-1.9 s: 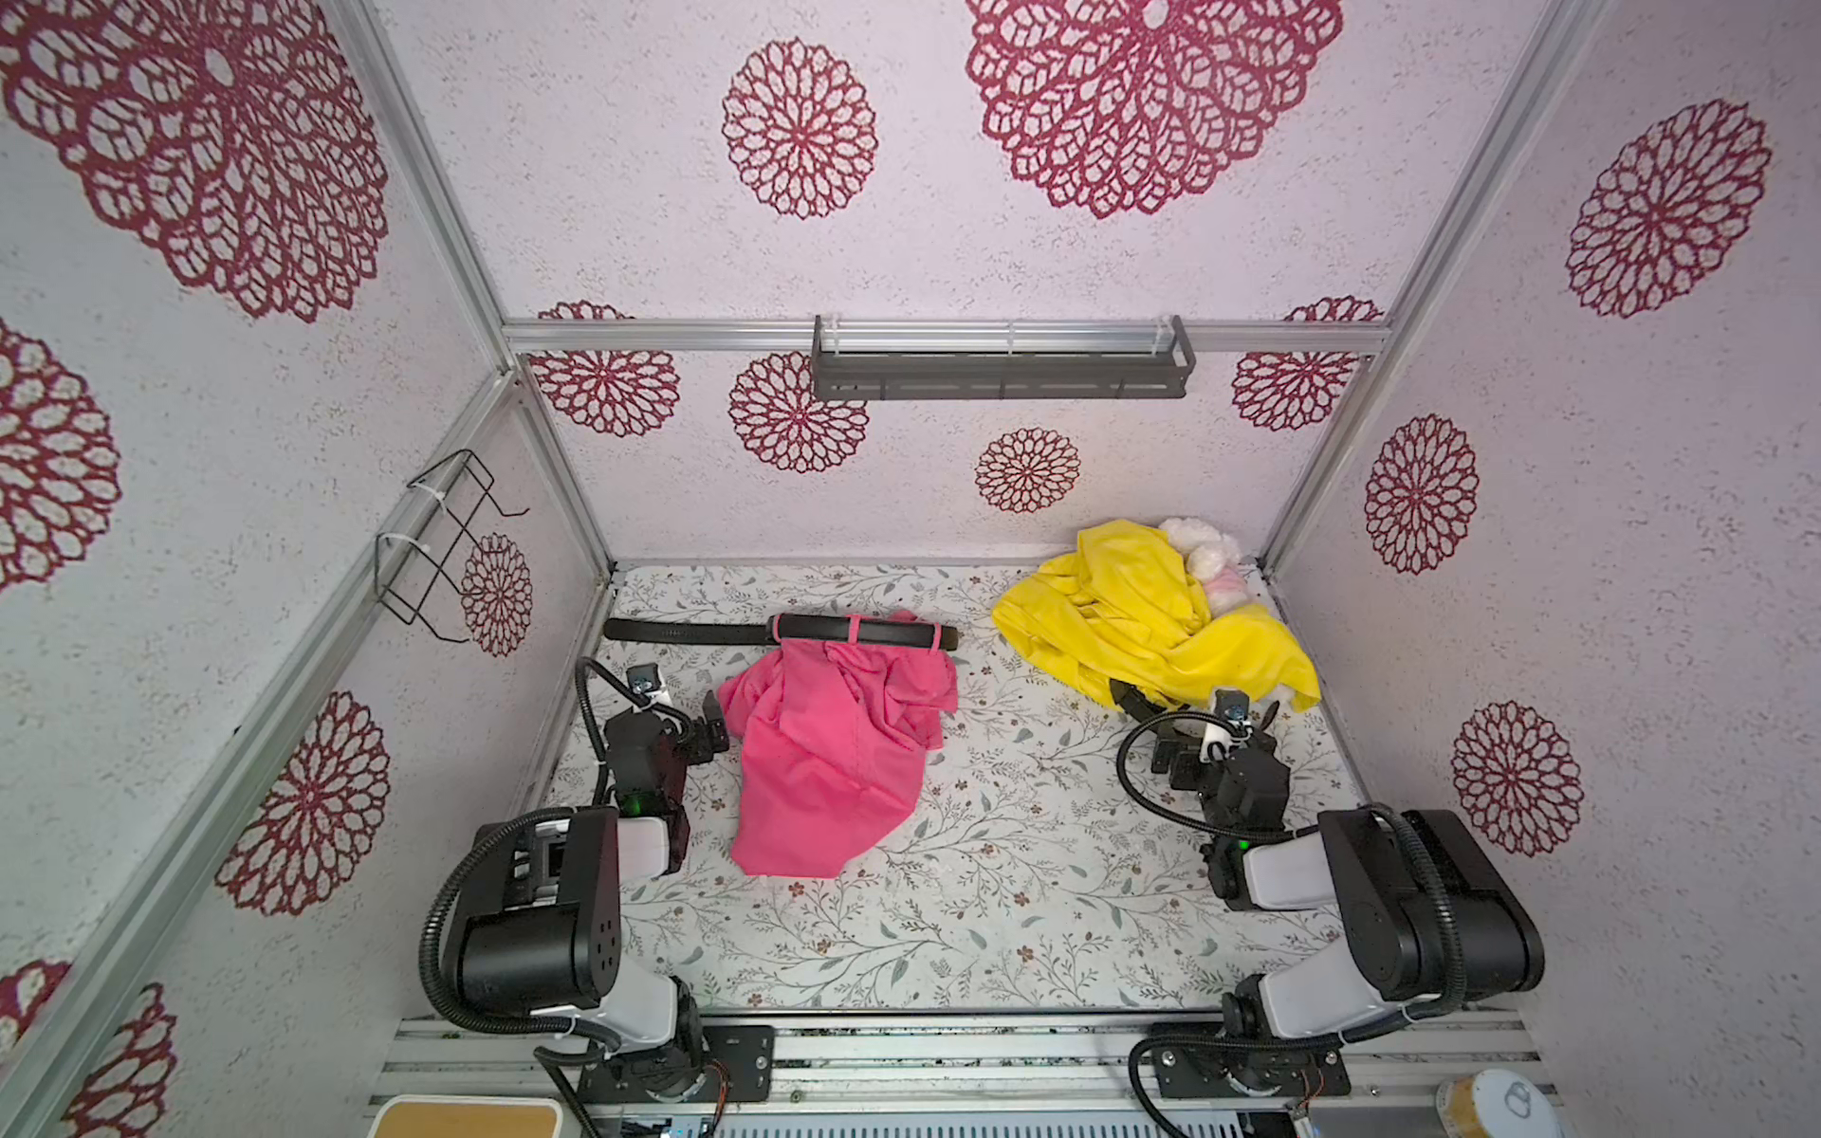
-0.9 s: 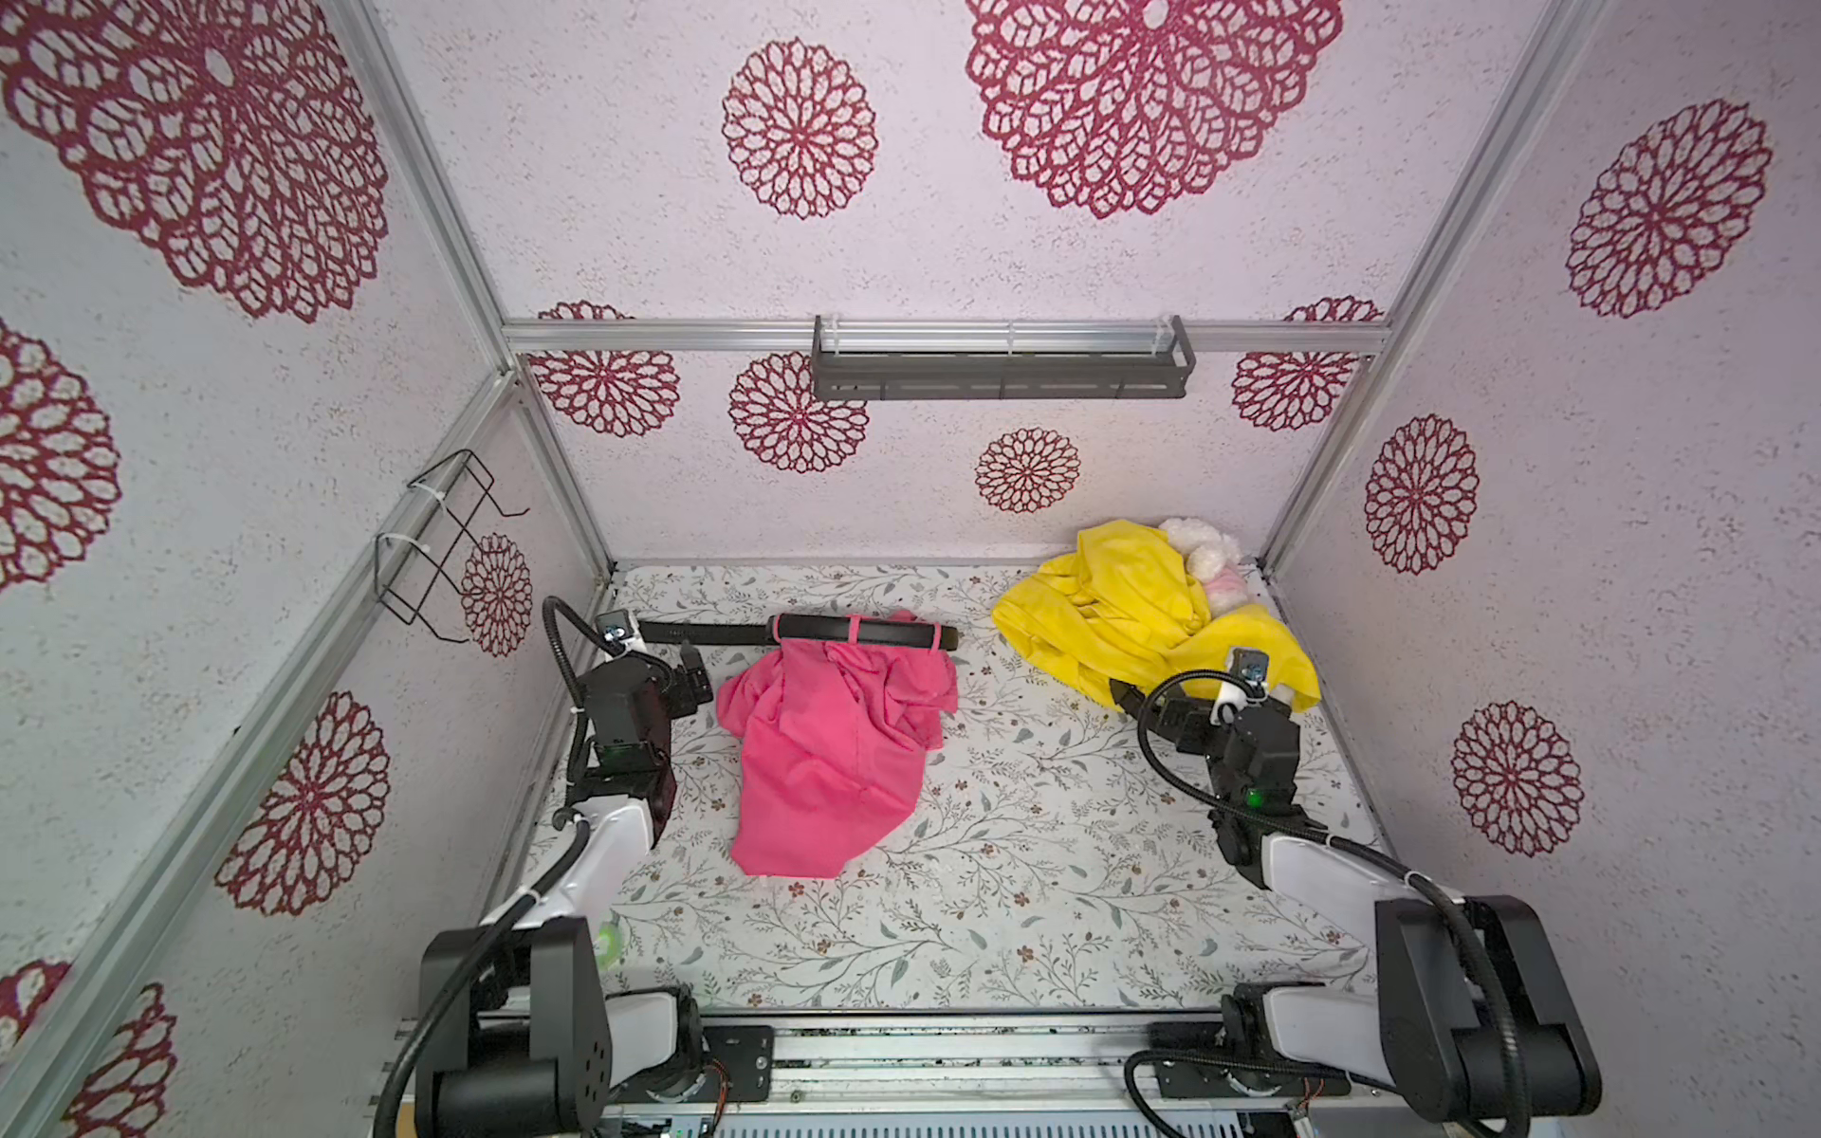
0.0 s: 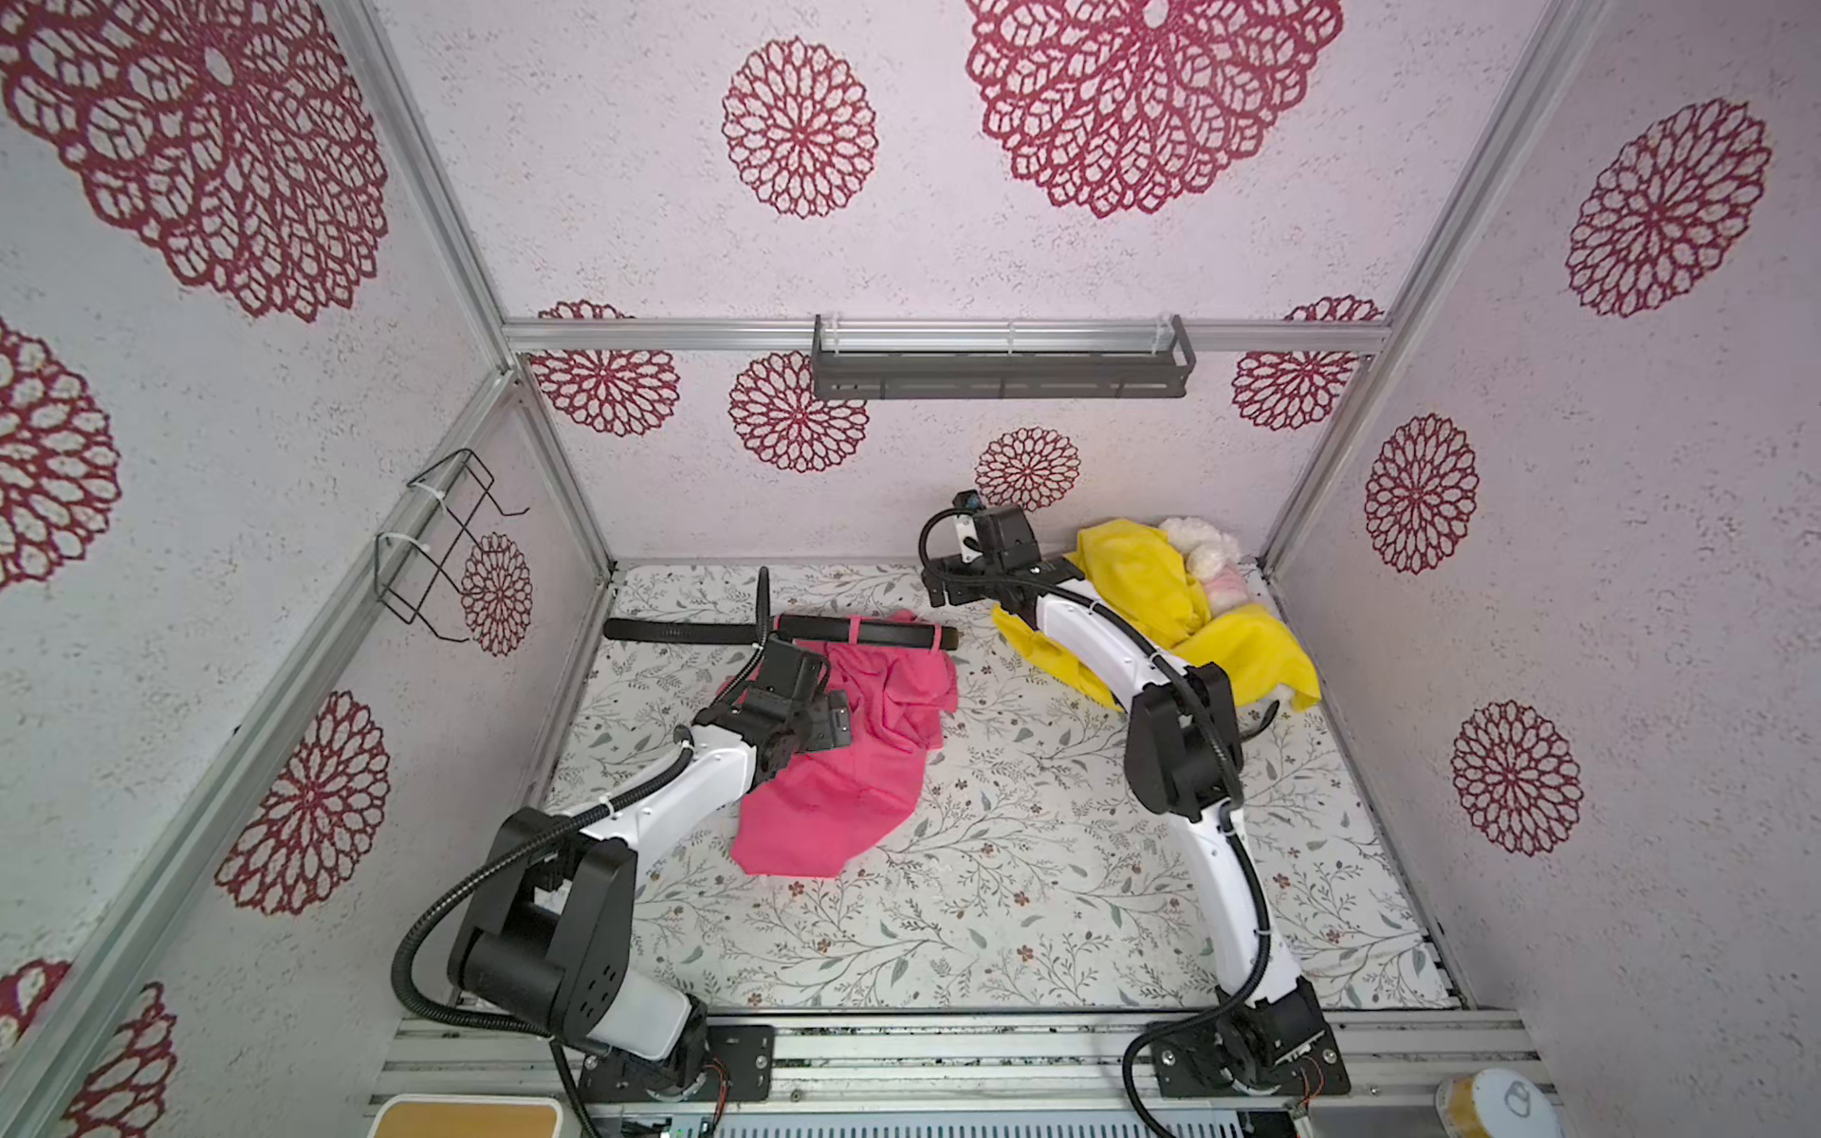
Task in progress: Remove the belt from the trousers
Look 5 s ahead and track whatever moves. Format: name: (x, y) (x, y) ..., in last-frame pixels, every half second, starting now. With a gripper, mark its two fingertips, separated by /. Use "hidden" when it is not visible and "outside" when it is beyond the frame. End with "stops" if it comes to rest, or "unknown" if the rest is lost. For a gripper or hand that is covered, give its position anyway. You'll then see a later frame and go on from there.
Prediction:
pink trousers: (834, 743) (829, 714) (823, 692) (819, 688) (815, 696) (804, 719) (823, 735) (849, 744) (857, 737) stops
black belt: (782, 632) (846, 648) (890, 660) (888, 660) (883, 673) (865, 697) (896, 725) (939, 754) stops
robot's left gripper: (770, 727)/(838, 716) (729, 711)/(789, 695) (723, 672)/(792, 659) (803, 728)/(867, 723) (813, 725)/(820, 724) (788, 705)/(795, 706) (792, 537)/(800, 540) (818, 650)/(880, 673) (792, 710)/(870, 707) (838, 757)/(916, 754) (828, 802)/(869, 796)
robot's right gripper: (924, 576)/(981, 563) (921, 729)/(976, 708) (939, 758)/(1002, 740) (980, 716)/(1044, 707) (912, 665)/(965, 638) (860, 684)/(886, 655) (923, 622)/(927, 618) (989, 756)/(994, 756) (996, 740)/(1001, 741) stops

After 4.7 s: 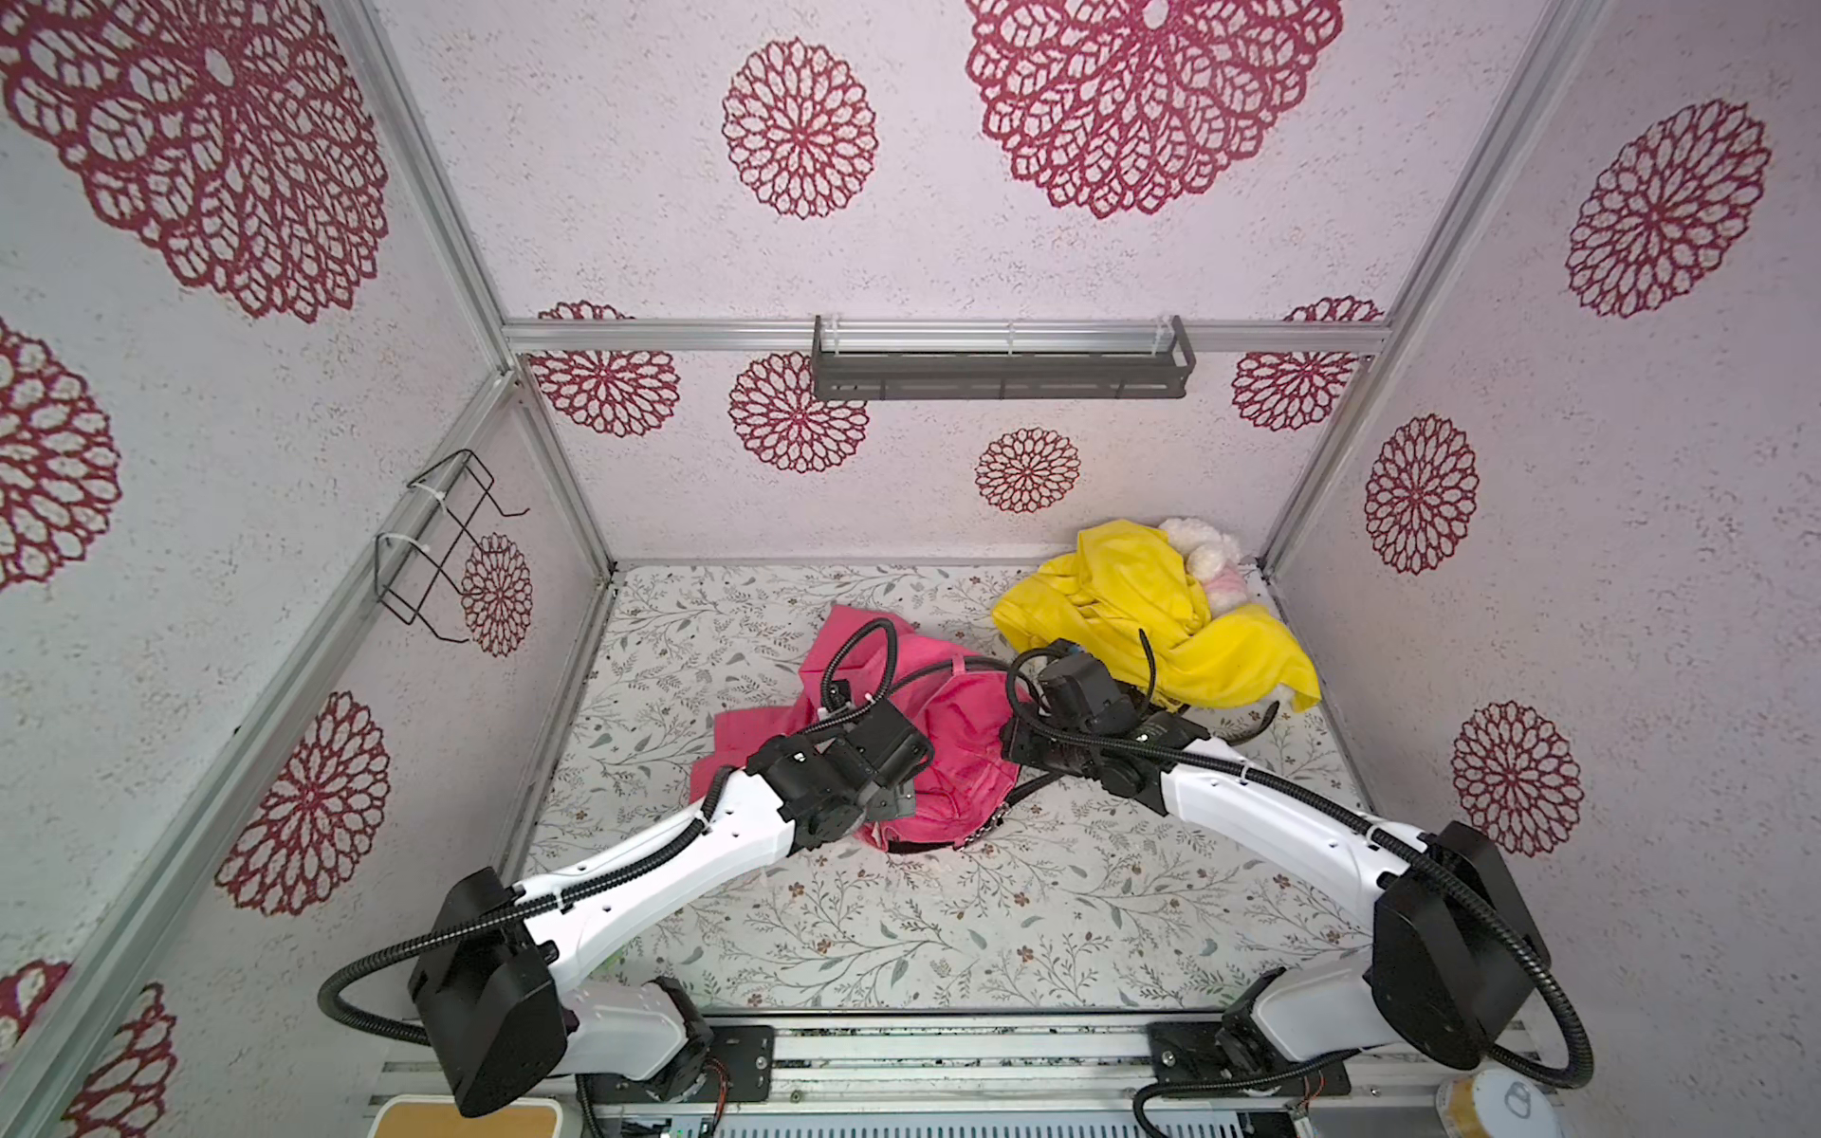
pink trousers: (876, 740) (860, 740) (847, 737) (845, 737) (836, 730) (864, 736) (886, 736) (851, 686) (830, 709) (837, 782) (847, 778)
black belt: (953, 762) (948, 760) (929, 762) (938, 762) (935, 742) (973, 712) (998, 702) (983, 648) (978, 681) (982, 772) (1003, 766)
robot's left gripper: (816, 792)/(894, 782) (824, 745)/(828, 744) (837, 685)/(842, 685) (840, 680)/(846, 679) (812, 673)/(829, 670) (712, 650)/(795, 634) (839, 709)/(904, 707) (810, 559)/(813, 560) (842, 747)/(845, 748) (864, 766)/(866, 767) (873, 750)/(875, 750)
robot's right gripper: (1003, 732)/(1008, 733) (1000, 745)/(1030, 749) (963, 816)/(1014, 761) (891, 856)/(927, 785) (879, 813)/(885, 799) (918, 708)/(926, 695) (919, 693)/(927, 680) (942, 620)/(950, 607) (968, 749)/(988, 730) (952, 796)/(1003, 742) (946, 848)/(990, 795)

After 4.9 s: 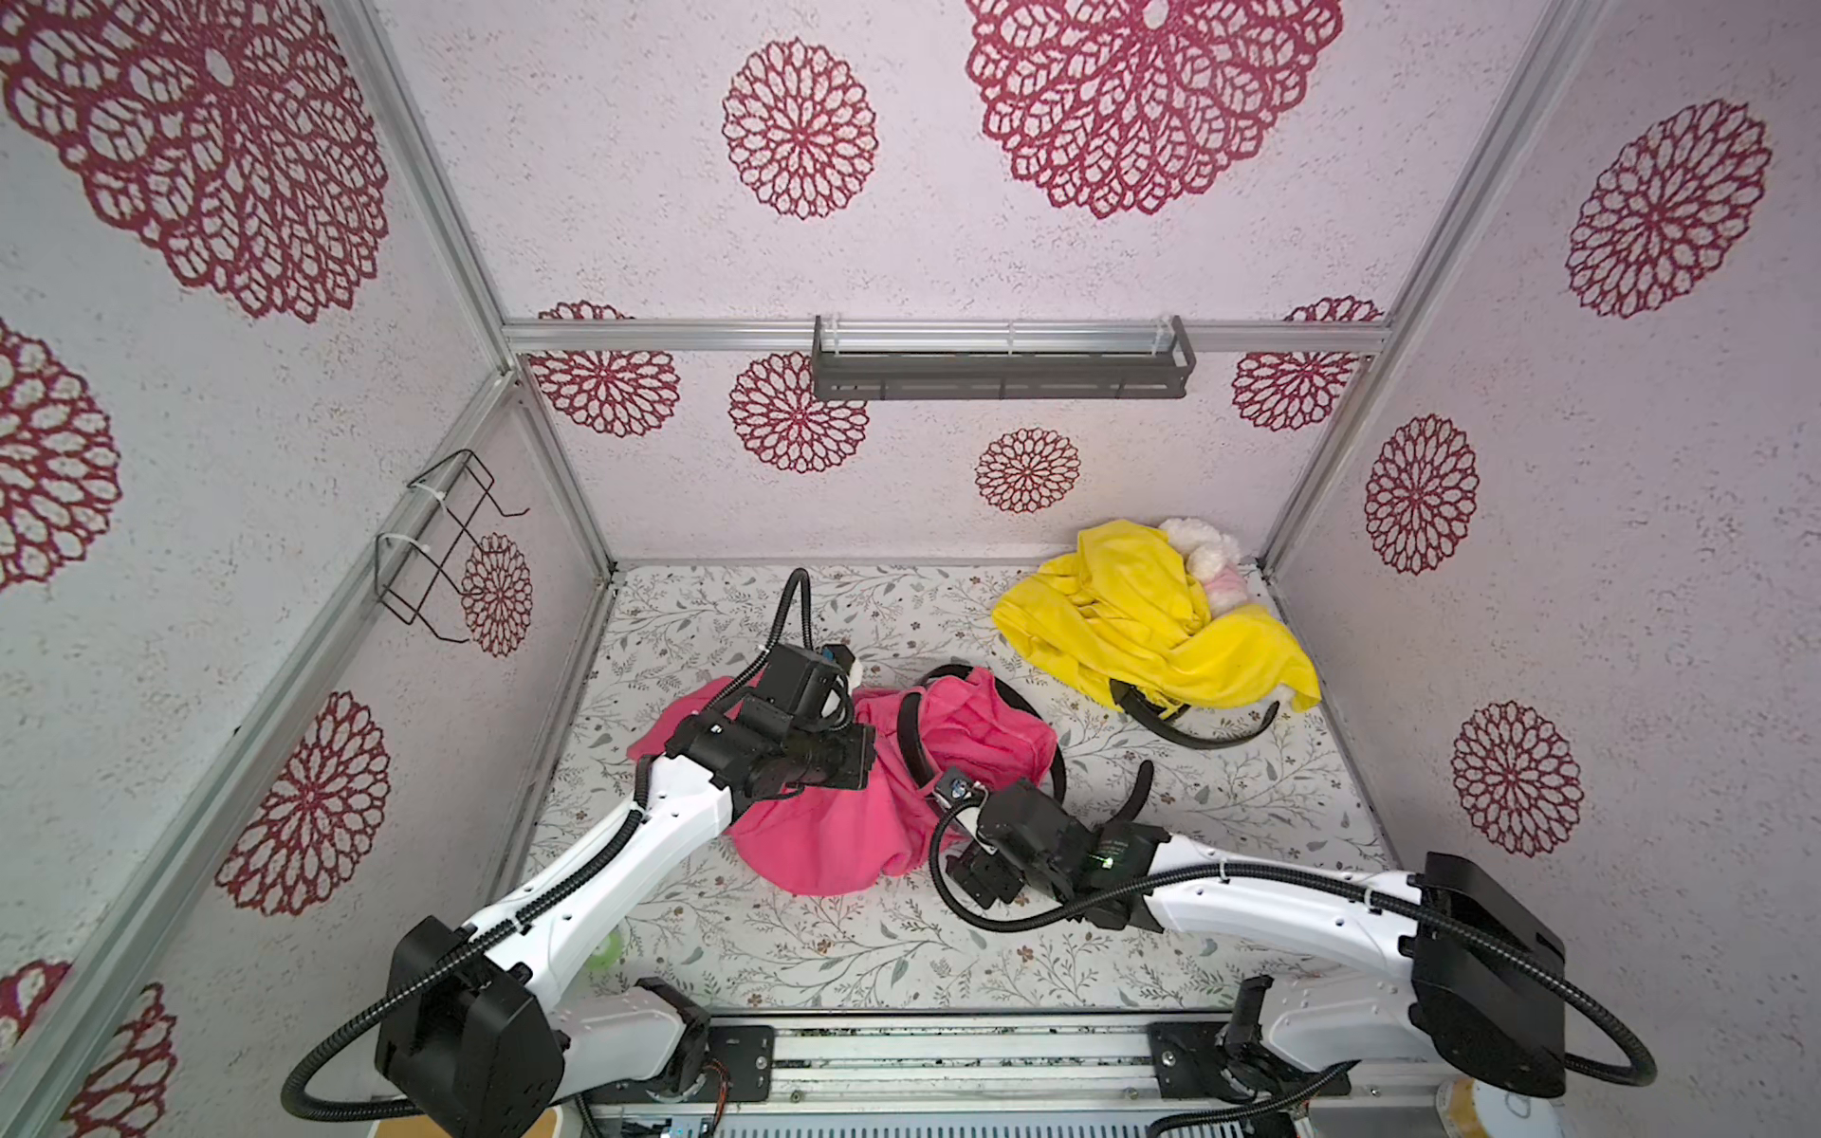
robot's left gripper: (871, 757)/(873, 758) (837, 749)/(840, 749) (787, 708)/(865, 724) (880, 745)/(943, 790) (922, 767)/(924, 768) (920, 769)/(923, 770) (923, 768)/(926, 769) (921, 766)/(924, 766) (907, 753)/(910, 754) (872, 723)/(941, 738) (890, 704)/(952, 720)
robot's right gripper: (952, 858)/(999, 800) (961, 804)/(967, 796) (972, 794)/(977, 785) (978, 785)/(983, 777) (977, 786)/(993, 768) (973, 806)/(1031, 752) (948, 802)/(1017, 752) (967, 781)/(1015, 752) (1000, 774)/(1027, 749) (1021, 760)/(1044, 733) (1013, 755)/(1034, 728)

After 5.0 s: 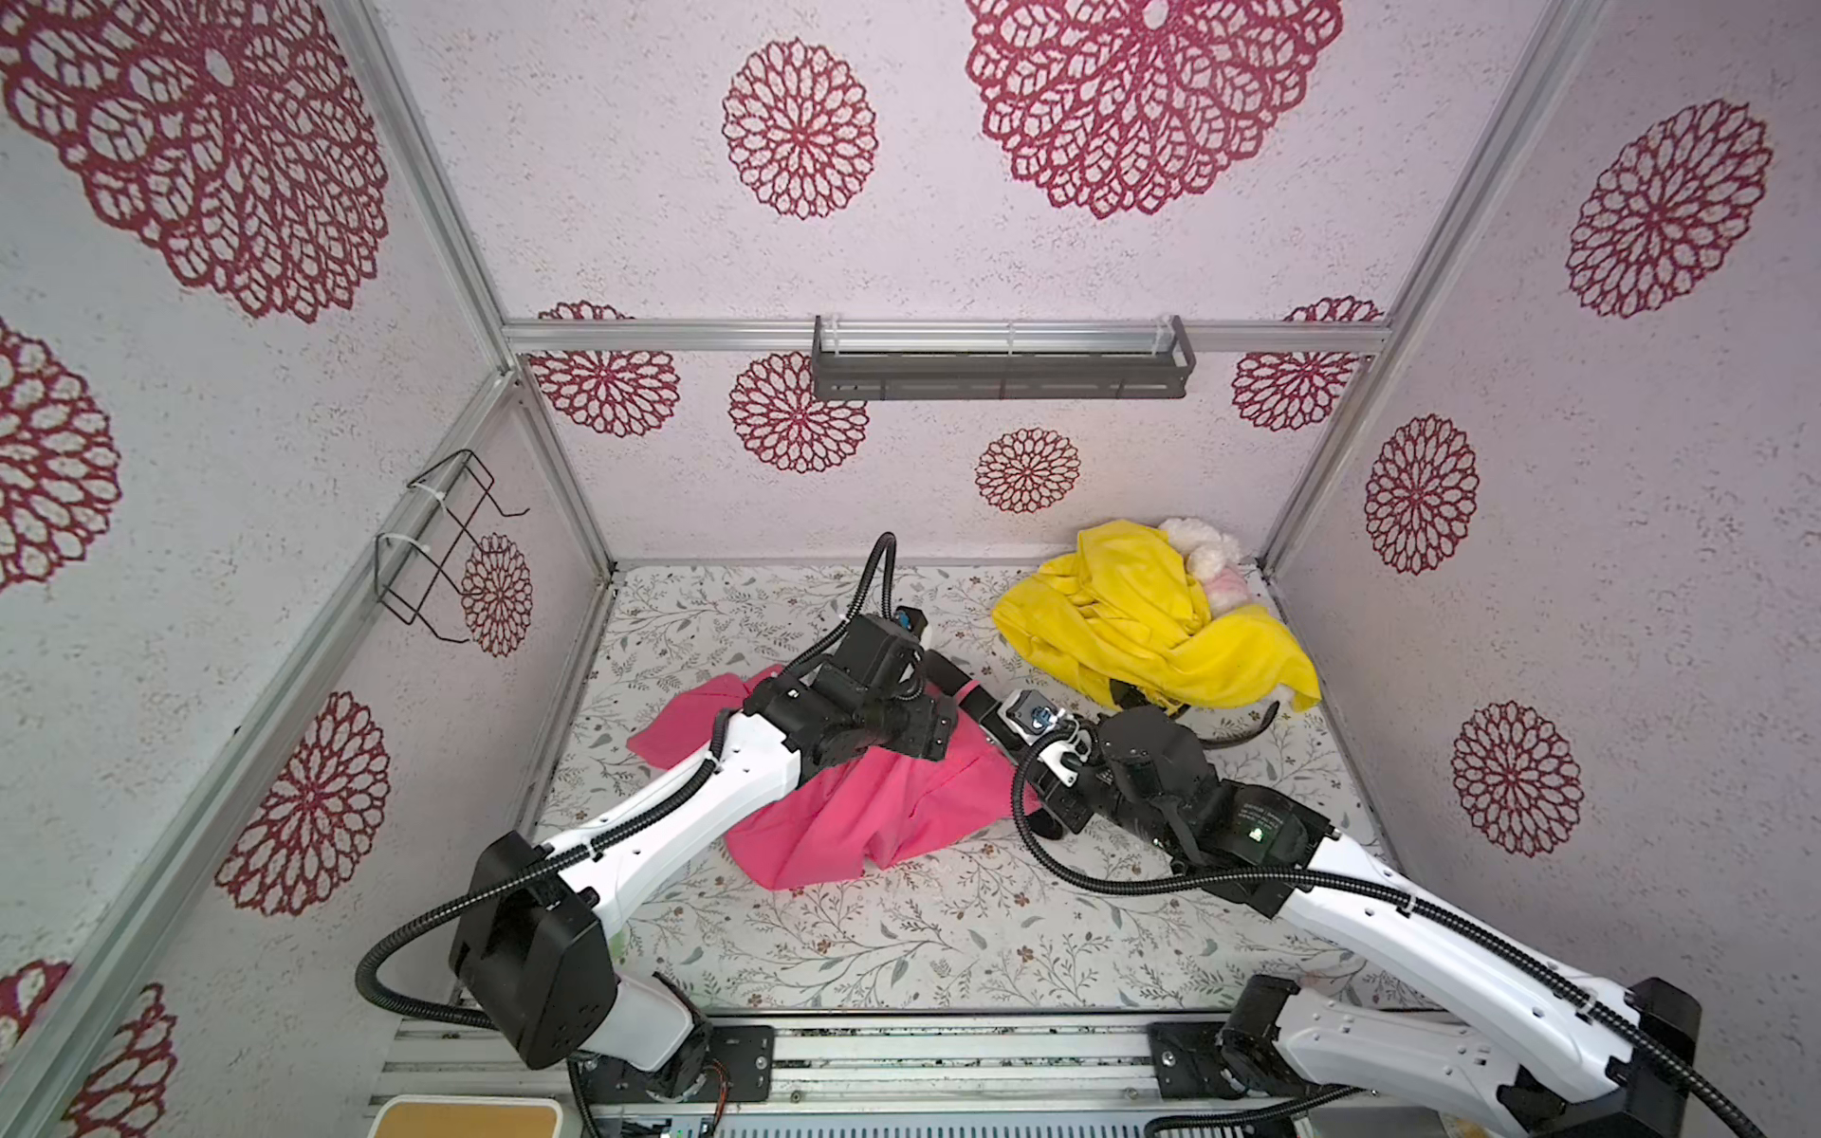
black belt: (1021, 745) (987, 797) (981, 790) (982, 782) (1004, 773) (1029, 771) (987, 761) (957, 749) stops
robot's left gripper: (890, 704)/(952, 720) (848, 720)/(906, 723) (835, 742)/(897, 747) (824, 760)/(888, 762) (879, 785)/(946, 796) (919, 750)/(950, 756) (873, 743)/(875, 743) (877, 742)/(880, 743) (881, 745)/(885, 745) (883, 744)/(886, 744) (854, 737)/(857, 738)
robot's right gripper: (1013, 755)/(1034, 728) (998, 757)/(1026, 722) (946, 834)/(980, 784) (947, 825)/(959, 807) (976, 801)/(984, 790) (990, 781)/(997, 770) (977, 761)/(984, 750) (956, 784)/(1009, 730) (937, 780)/(994, 726) (938, 750)/(979, 710) (957, 767)/(978, 738)

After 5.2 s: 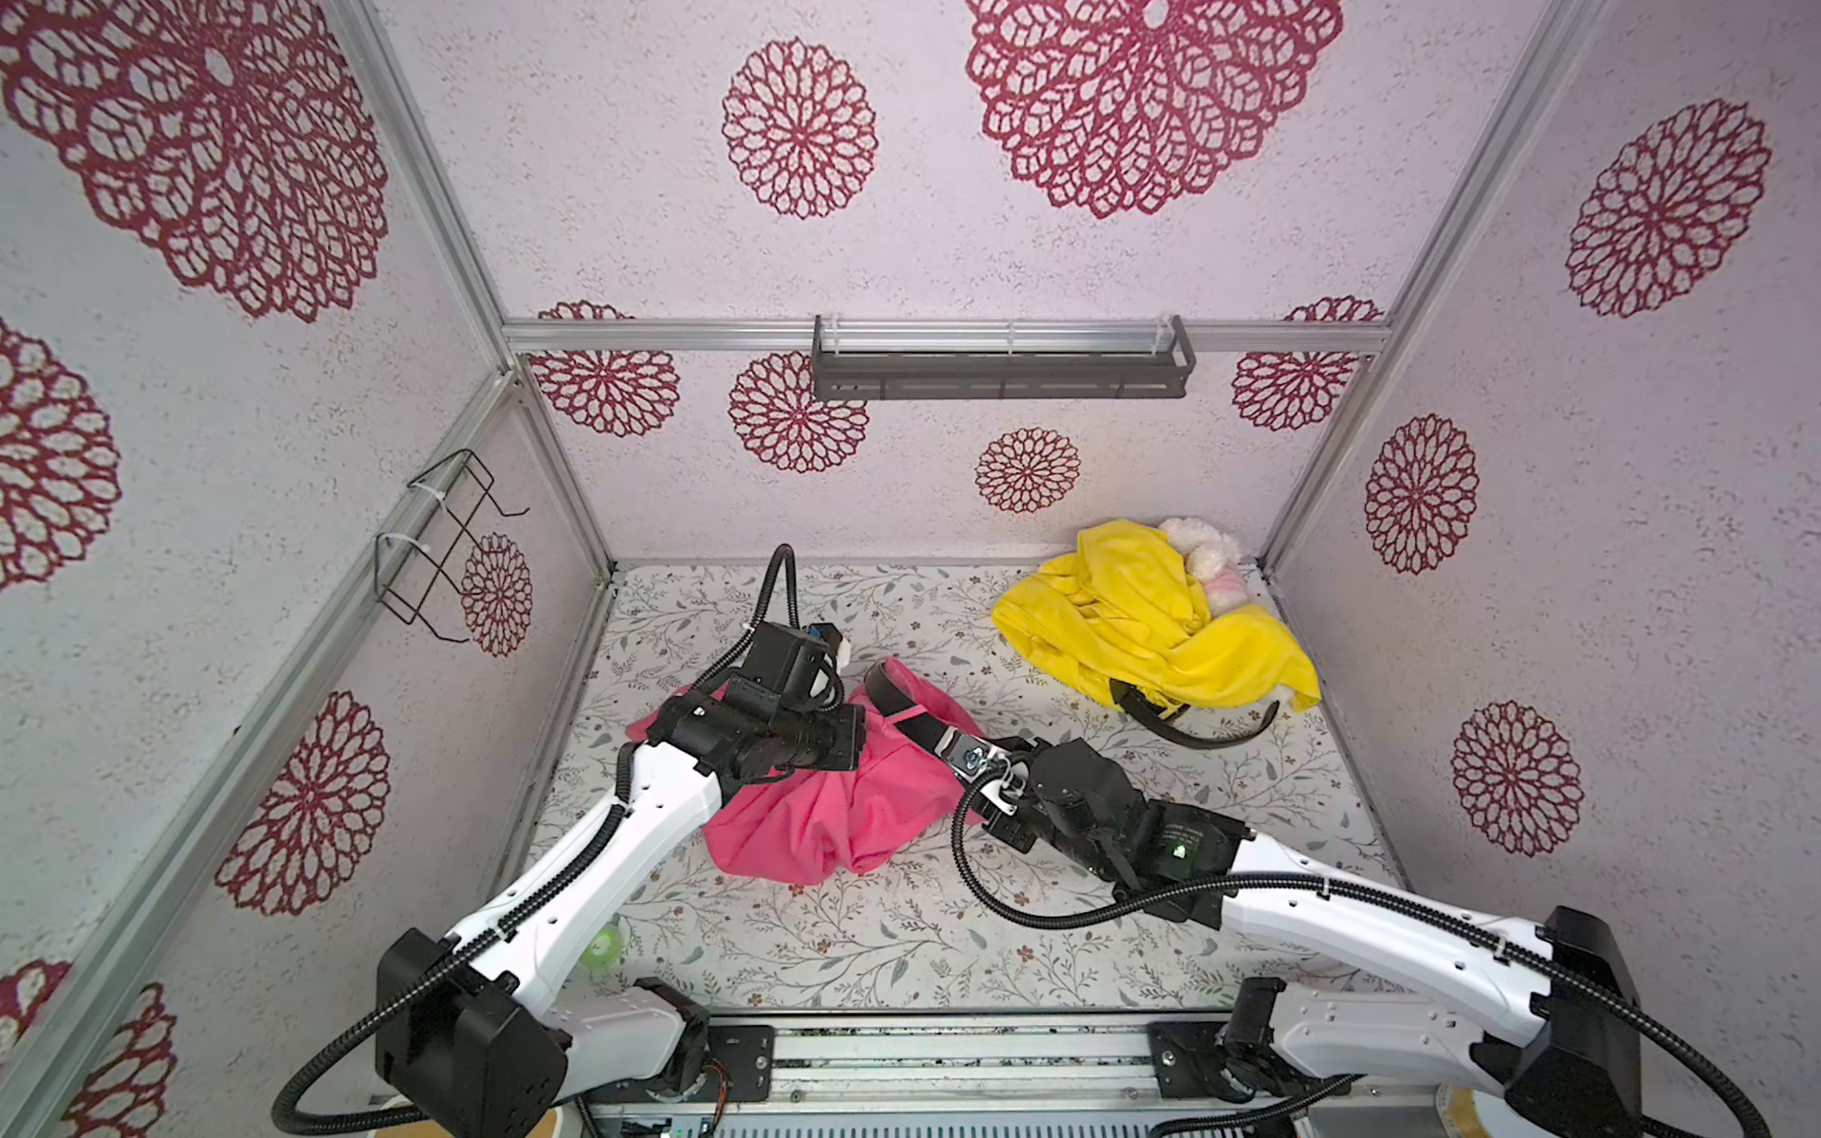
black belt: (959, 748) (984, 731) (996, 736) (996, 723) (996, 720) (993, 720) (990, 725) (985, 720) stops
robot's left gripper: (856, 737)/(858, 737) (848, 706)/(923, 724) (824, 690)/(898, 701) (808, 676)/(886, 699) (864, 642)/(930, 693) (880, 652)/(939, 714) (906, 623)/(951, 674) (888, 664)/(891, 666) (864, 704)/(867, 706) stops
robot's right gripper: (964, 775)/(983, 744) (987, 756)/(1007, 725) (990, 759)/(1009, 728) (991, 741)/(1009, 710) (978, 731)/(994, 700) (976, 724)/(991, 693) (974, 736)/(987, 705) (960, 704)/(975, 676) (958, 757)/(993, 695) (931, 747)/(967, 674) (916, 739)/(947, 672)

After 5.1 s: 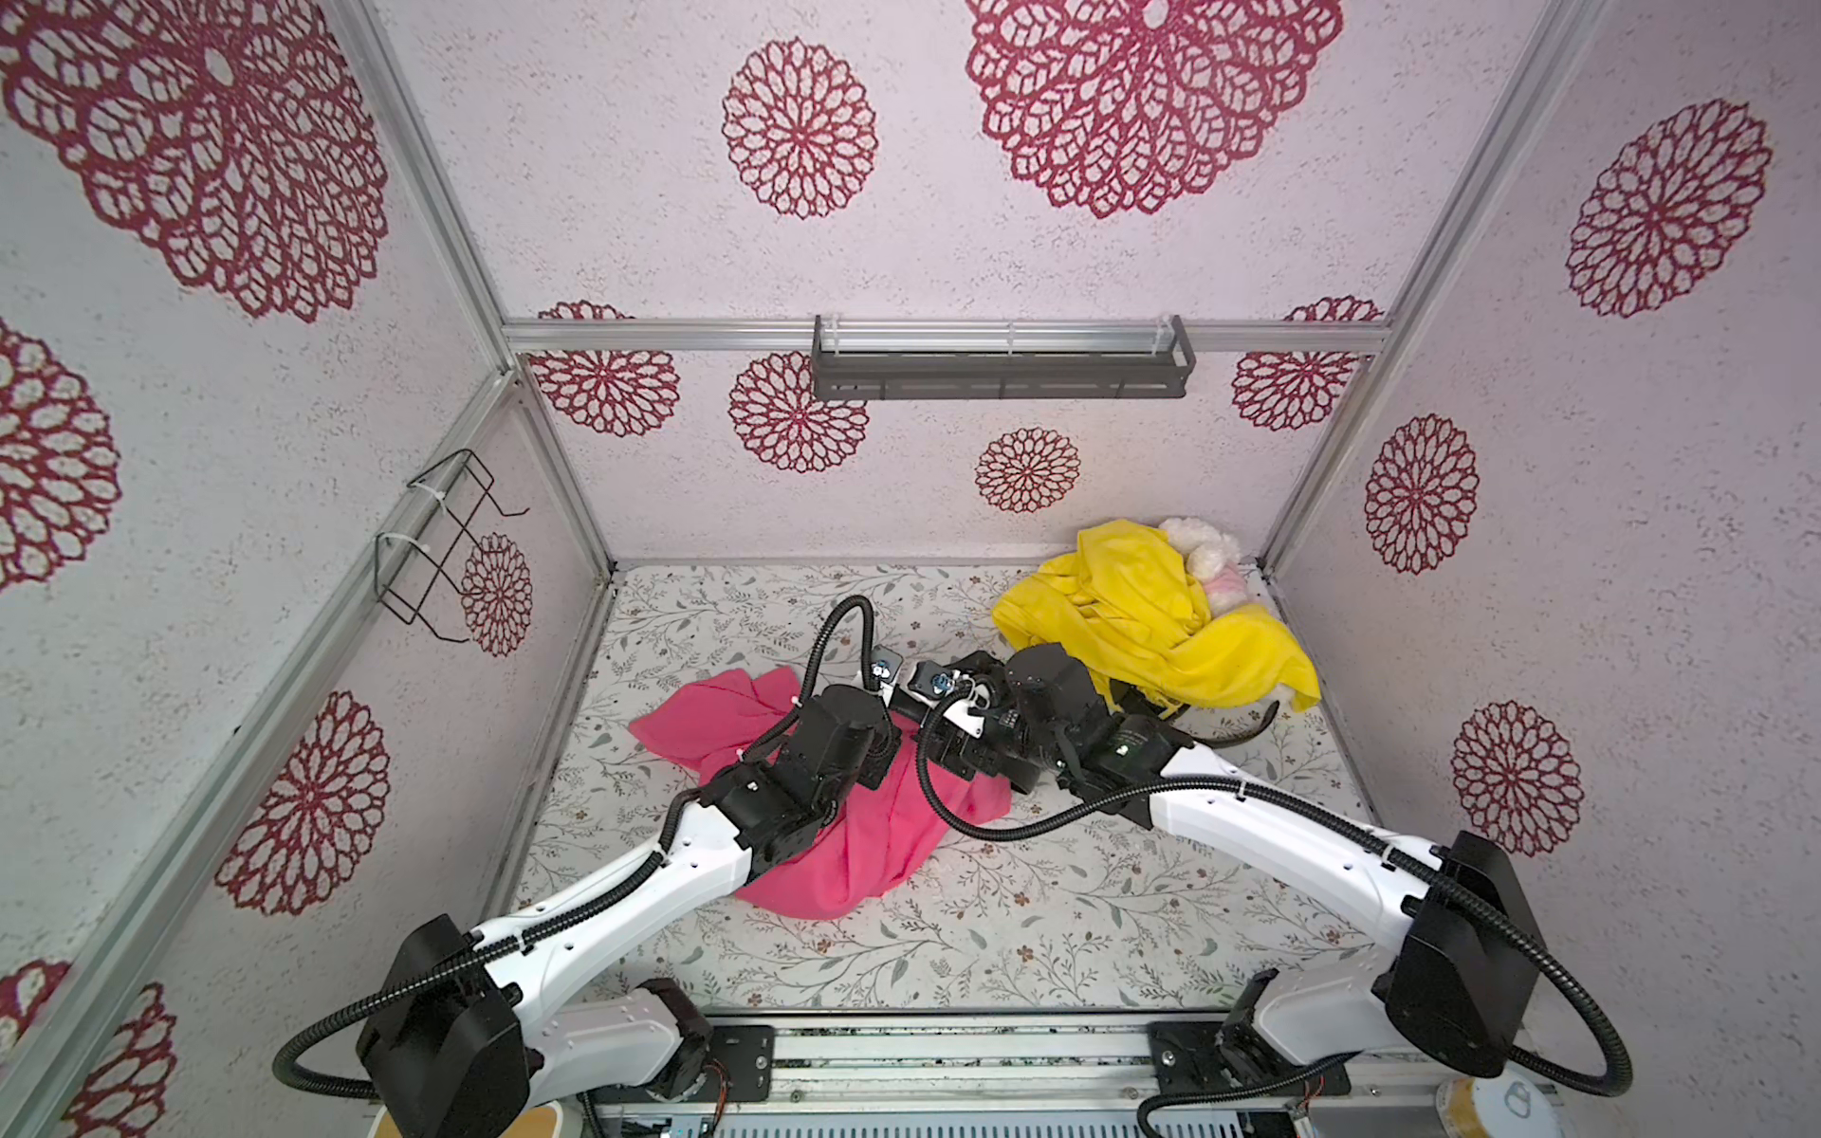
robot's left gripper: (869, 706)/(873, 707) (870, 703)/(873, 704) (871, 703)/(874, 704) (869, 703)/(872, 705) (908, 702)/(911, 704) (922, 704)/(925, 705) (900, 699)/(904, 700) (883, 702)/(886, 703) (884, 703)/(887, 705) (876, 702)/(879, 703) (859, 698)/(862, 698)
robot's right gripper: (915, 737)/(944, 673) (920, 738)/(943, 685) (923, 731)/(937, 699) (927, 733)/(941, 701) (965, 731)/(982, 703) (990, 729)/(1008, 703) (964, 725)/(982, 698) (951, 736)/(989, 677) (938, 728)/(973, 671) (945, 721)/(961, 693) (984, 720)/(1003, 694)

